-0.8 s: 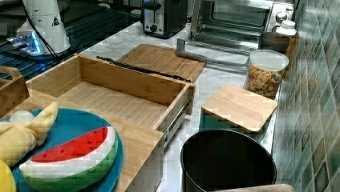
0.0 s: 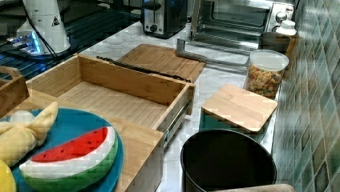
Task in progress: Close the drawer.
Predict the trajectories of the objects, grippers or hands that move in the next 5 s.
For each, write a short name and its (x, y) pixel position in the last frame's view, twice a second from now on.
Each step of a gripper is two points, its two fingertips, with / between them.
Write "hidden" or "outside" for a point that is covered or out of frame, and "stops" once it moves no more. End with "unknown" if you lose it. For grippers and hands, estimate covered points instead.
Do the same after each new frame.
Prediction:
wooden drawer with black handle: (111, 98) (111, 98) (111, 98) (111, 98) (111, 98) (106, 101) (101, 105) (86, 118) (64, 136) (55, 143) (55, 143)
black robot gripper: outside outside (167, 54)/(171, 54) (163, 59)/(166, 59) (156, 68)/(159, 68) (148, 73)/(151, 73) (140, 78)/(143, 78) (126, 89)/(129, 90) (107, 105)/(111, 106) (99, 111)/(103, 112) (99, 111)/(103, 112)

